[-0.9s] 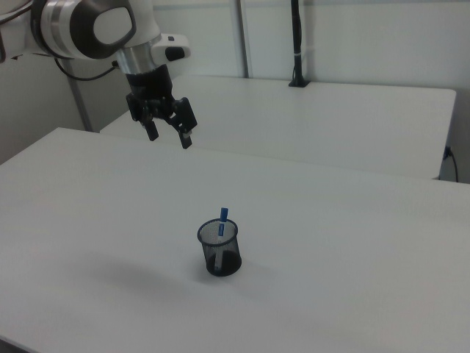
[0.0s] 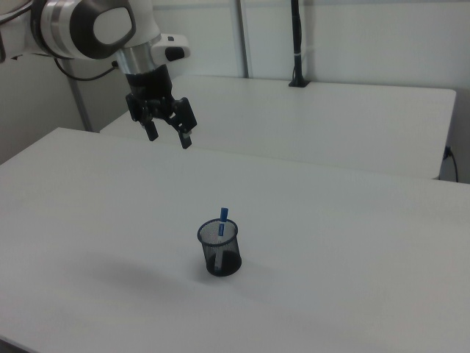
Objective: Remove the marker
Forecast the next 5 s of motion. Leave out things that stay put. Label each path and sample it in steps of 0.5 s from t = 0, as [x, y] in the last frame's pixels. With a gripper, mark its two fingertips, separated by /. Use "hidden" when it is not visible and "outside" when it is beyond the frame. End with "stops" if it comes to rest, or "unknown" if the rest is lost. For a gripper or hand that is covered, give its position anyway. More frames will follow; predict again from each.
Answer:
blue and white marker: [221, 239] [221, 239] [221, 239] [221, 239] [222, 240] [205, 225] [182, 204] [159, 185] [156, 218] [156, 226] [157, 230]
gripper: [187, 146]/[157, 140] [196, 172]/[163, 170] [216, 188]/[183, 189] [230, 208]/[200, 208] [230, 215]/[221, 215] [234, 207]/[227, 207] [212, 148]/[205, 148] [173, 162]/[166, 161] [169, 202]/[164, 200] [175, 218]/[170, 217] [180, 220]/[170, 217]

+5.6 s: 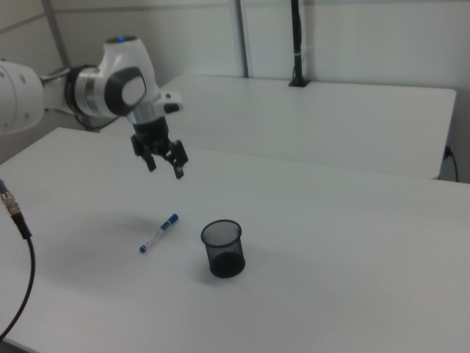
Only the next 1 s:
gripper: [180, 177]/[155, 170] [172, 143]/[146, 135] [168, 140]/[142, 131]

